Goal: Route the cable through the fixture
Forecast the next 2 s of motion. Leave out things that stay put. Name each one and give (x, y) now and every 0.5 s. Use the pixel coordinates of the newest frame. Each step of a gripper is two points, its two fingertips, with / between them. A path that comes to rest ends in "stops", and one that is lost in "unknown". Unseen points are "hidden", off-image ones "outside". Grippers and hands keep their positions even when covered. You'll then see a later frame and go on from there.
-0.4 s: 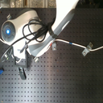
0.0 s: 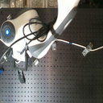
robot's right gripper: (28, 43)/(28, 42) (30, 45)/(30, 43) (31, 43)/(31, 42) (31, 42)/(32, 41) (28, 40)/(29, 40)

